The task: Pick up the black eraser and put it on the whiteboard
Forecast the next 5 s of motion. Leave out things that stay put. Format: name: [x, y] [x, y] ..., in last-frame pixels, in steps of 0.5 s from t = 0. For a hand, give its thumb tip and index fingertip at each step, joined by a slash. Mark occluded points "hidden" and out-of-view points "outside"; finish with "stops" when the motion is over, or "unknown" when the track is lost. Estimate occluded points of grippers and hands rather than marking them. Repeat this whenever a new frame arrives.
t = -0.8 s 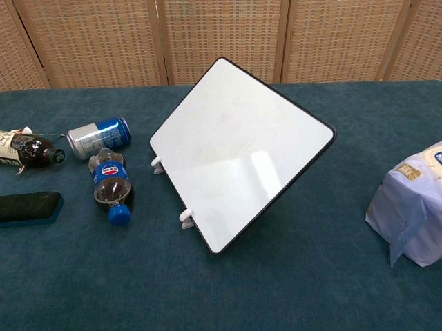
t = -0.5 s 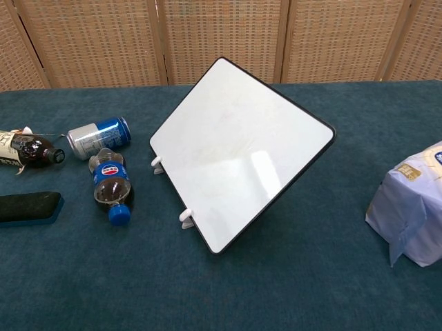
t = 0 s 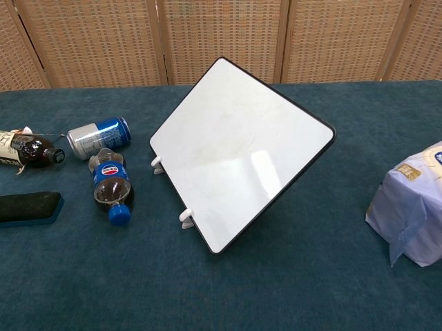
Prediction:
black and blue eraser: [27, 210] [27, 210] [27, 210] [27, 210] [27, 210] [27, 210] [27, 209] [29, 205] [37, 182] [76, 124] [139, 92]
five-fingered robot hand: outside outside outside [0, 226]/[16, 181] [0, 225]/[21, 182] [5, 227]/[29, 185] [14, 225]/[35, 189] [23, 218]/[40, 189] [34, 196]/[50, 167] [76, 141]/[89, 108] [137, 110]/[150, 75]

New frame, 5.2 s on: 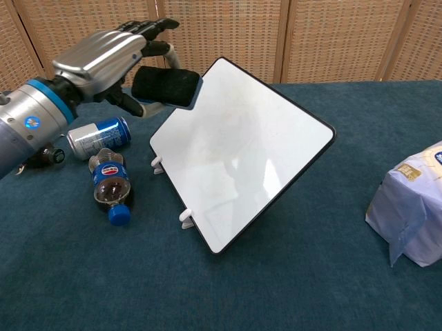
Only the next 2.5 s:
black and blue eraser: [167, 88] [218, 104] [229, 116] [234, 123] stops
five-fingered robot hand: [164, 105]/[178, 70] [213, 121]/[230, 87] [224, 131]/[242, 99] [226, 139]/[249, 100] [221, 139]/[255, 79] [211, 139]/[249, 68]

